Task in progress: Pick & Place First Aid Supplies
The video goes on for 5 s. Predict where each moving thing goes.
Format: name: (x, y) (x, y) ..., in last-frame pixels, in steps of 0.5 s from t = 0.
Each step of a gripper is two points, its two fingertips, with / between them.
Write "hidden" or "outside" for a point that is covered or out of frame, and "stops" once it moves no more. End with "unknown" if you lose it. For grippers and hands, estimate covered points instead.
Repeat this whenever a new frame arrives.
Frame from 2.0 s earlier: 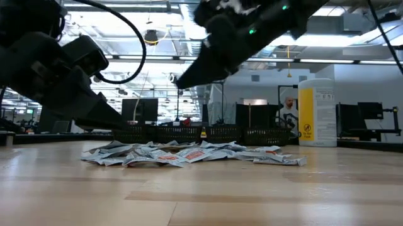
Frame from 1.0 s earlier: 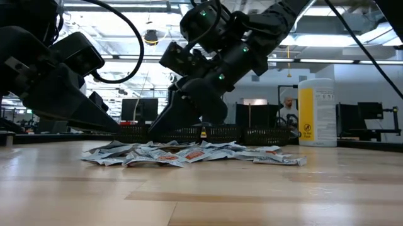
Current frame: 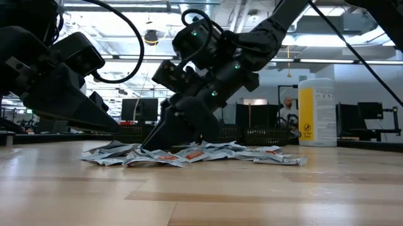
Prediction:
robot's right gripper: (145, 159)/(144, 156) (146, 143)/(145, 140) (154, 151)/(153, 149) (159, 158)/(158, 156) (161, 152)/(159, 150) (158, 143)/(157, 141) (162, 176)/(160, 173) (163, 176)/(163, 176) (166, 133)/(165, 133) (169, 135)/(167, 134) (169, 158)/(168, 156)

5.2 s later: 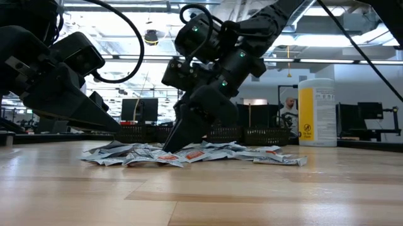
white first aid packet: (185, 148) (184, 144) (182, 131) (200, 128) (221, 124) (242, 120) (259, 117) hidden hidden hidden hidden
robot's left gripper: (115, 122)/(104, 113) (115, 122)/(104, 113) (115, 122)/(104, 113) (124, 120)/(115, 115) (143, 109)/(139, 108) (156, 113)/(155, 113) (157, 114)/(154, 112) (157, 114)/(155, 112) (157, 113)/(155, 112) stops
robot's right gripper: (170, 162)/(169, 161) (175, 169)/(175, 169) (167, 118)/(167, 118) (190, 127)/(190, 127) (225, 110)/(225, 110) (250, 109)/(250, 109) (251, 118)/(253, 117) (245, 113)/(247, 111) (223, 101)/(221, 100) (217, 110)/(213, 109) (231, 112)/(231, 112)

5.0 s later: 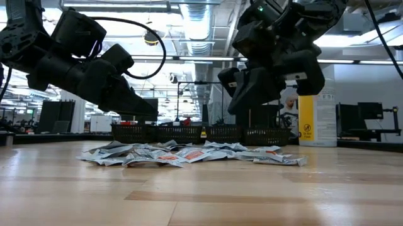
white first aid packet: (217, 145) (217, 145) (217, 145) (214, 145) (203, 144) stops
robot's left gripper: (157, 112)/(156, 109) (147, 108)/(144, 103) (135, 93)/(131, 86) (135, 94)/(131, 87) (135, 94)/(131, 87) (135, 94)/(131, 87) (135, 94)/(131, 87) (115, 122)/(109, 118) (112, 125)/(106, 121) (113, 123)/(106, 119) (120, 116)/(115, 112)
robot's right gripper: (231, 112)/(231, 112) (243, 124)/(243, 124) (242, 144)/(242, 144) (231, 149)/(231, 149) (217, 145)/(217, 145) (218, 139)/(218, 139) (219, 140)/(219, 140) (230, 145)/(230, 145) (231, 129)/(231, 129) (269, 99)/(269, 99) (271, 109)/(271, 109)

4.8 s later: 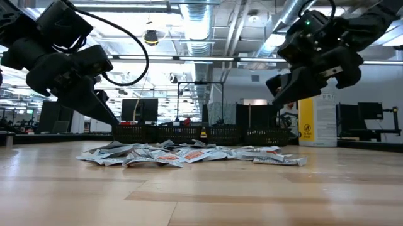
white first aid packet: (167, 145) (167, 145) (167, 145) (167, 145) (167, 145) (167, 145) (170, 145) (173, 144) (172, 145) (171, 146) (172, 134)
robot's left gripper: (116, 121)/(110, 118) (131, 104)/(126, 100) (162, 111)/(162, 112) (169, 116)/(169, 116) (173, 124)/(173, 125) (173, 125)/(174, 126) (169, 134)/(169, 136) (166, 142)/(166, 145) (168, 141)/(168, 142) (167, 141)/(167, 141) (169, 136)/(169, 136)
robot's right gripper: (274, 104)/(274, 104) (271, 119)/(271, 119) (269, 117)/(269, 117) (269, 117)/(269, 117) (269, 117)/(269, 117) (269, 117)/(269, 117) (269, 116)/(269, 116) (268, 115)/(268, 115) stops

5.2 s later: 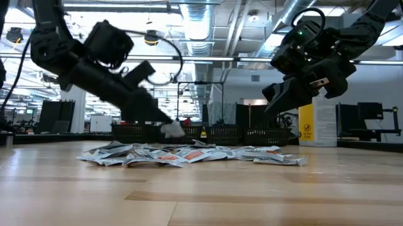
white first aid packet: (172, 130) (163, 95) (148, 95) (137, 119) hidden hidden hidden hidden hidden hidden hidden
robot's left gripper: (173, 120)/(173, 120) (162, 79)/(162, 79) (150, 91)/(150, 91) (144, 119)/(144, 119) (142, 125)/(142, 125) (141, 124)/(143, 126) (155, 106)/(157, 107) (147, 120)/(144, 119) (126, 137)/(122, 138) (128, 136)/(124, 138) (135, 132)/(132, 133)

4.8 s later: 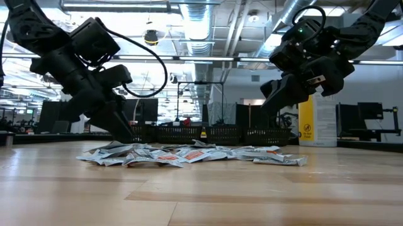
white first aid packet: (141, 147) (141, 147) (143, 147) (147, 135) (145, 109) (142, 94) (140, 101) (138, 108) hidden hidden hidden
robot's left gripper: (132, 134)/(129, 136) (136, 138)/(133, 139) (138, 149)/(136, 150) (143, 134)/(143, 135) (146, 94)/(146, 94) (138, 100)/(138, 100) (135, 118)/(135, 118) (136, 119)/(137, 119) (135, 118)/(138, 120) (157, 110)/(157, 110) (157, 100)/(151, 97)

